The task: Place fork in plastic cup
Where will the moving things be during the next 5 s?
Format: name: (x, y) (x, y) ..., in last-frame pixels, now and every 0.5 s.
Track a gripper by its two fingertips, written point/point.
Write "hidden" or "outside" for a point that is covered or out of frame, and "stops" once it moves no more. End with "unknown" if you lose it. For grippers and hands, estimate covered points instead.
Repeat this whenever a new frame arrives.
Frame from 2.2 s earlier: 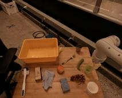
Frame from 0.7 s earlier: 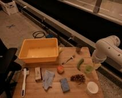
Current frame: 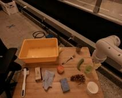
robot's right gripper: (94, 70)/(91, 58) (92, 64)/(85, 55) (86, 63)/(79, 55) (87, 63)/(80, 54) (85, 60)/(78, 51) (83, 58)/(77, 50) (81, 57)/(76, 49) (80, 57)/(75, 50) (79, 58)/(74, 50) (78, 59)/(73, 52) (77, 60)/(73, 53)

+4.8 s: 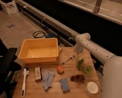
metal fork: (69, 59) (69, 59) (69, 59) (69, 60) (69, 59) (69, 59) (69, 54) (72, 52) (75, 50) (80, 50) (86, 53)
robot's right gripper: (78, 60)/(73, 53) (77, 60)/(72, 53) (76, 61)/(71, 54) (75, 60)/(72, 56) (74, 58)/(73, 57) (74, 57)/(73, 56) (73, 53)/(73, 52) (74, 51)/(74, 51) (77, 50)/(76, 49) (82, 49)/(82, 49) (88, 53)/(87, 52)

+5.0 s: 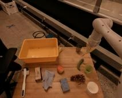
metal fork: (86, 53) (88, 55) (91, 57) (92, 59) (92, 58) (92, 60) (93, 63) (93, 65) (93, 66) (93, 67) (92, 67)
robot's right gripper: (88, 53)/(87, 52) (90, 55)/(90, 54) (92, 56)/(92, 55) (93, 58)/(93, 57) (93, 58)/(93, 57) (96, 61)/(96, 60) (99, 63)/(98, 62) (97, 64)/(97, 63) (97, 65)/(97, 64) (96, 65)/(96, 65) (95, 66)/(94, 65)

